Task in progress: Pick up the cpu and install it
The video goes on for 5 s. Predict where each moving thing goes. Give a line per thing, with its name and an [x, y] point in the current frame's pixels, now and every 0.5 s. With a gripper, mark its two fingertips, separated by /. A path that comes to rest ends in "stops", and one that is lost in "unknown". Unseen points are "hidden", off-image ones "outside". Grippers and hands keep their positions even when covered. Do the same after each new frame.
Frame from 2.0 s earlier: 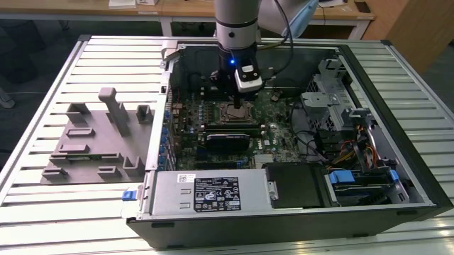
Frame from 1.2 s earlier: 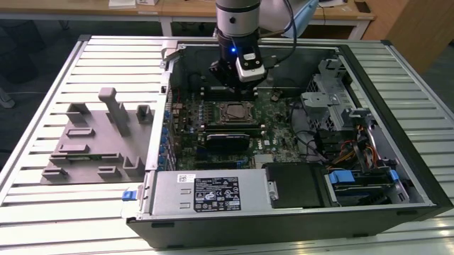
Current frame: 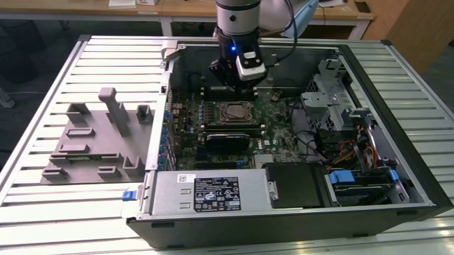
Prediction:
gripper: [239, 99]/[239, 99] [239, 99]/[239, 99] [239, 100]/[239, 100] [239, 101]/[238, 101] [238, 102]/[238, 102] [238, 105]/[238, 105] [237, 108]/[237, 108] [236, 110]/[236, 110] [236, 112]/[235, 112] [235, 113]/[234, 113] [233, 115]/[233, 115]

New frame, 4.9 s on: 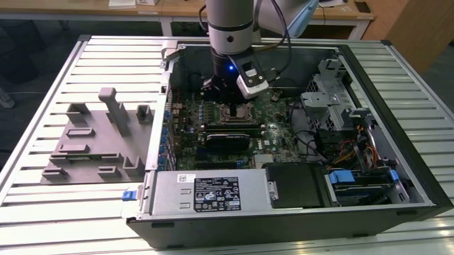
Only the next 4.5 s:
gripper: [234, 114]/[233, 114] [233, 116]/[233, 116] [231, 117]/[231, 117] [230, 118]/[230, 118] [230, 118]/[230, 118] [230, 118]/[229, 118] [229, 117]/[229, 117] [228, 120]/[228, 120] stops

